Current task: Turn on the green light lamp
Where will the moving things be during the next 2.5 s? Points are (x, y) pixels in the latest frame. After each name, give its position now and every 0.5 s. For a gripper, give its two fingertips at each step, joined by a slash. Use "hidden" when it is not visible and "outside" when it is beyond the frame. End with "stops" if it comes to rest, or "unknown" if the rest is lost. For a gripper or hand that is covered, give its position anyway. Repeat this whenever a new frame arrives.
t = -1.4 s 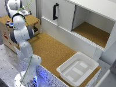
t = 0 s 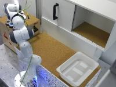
gripper: (17, 23)/(17, 23) (14, 21)/(14, 21) (14, 23)/(14, 23) (15, 24)/(15, 24) (15, 24)/(15, 24) (15, 21)/(14, 21)

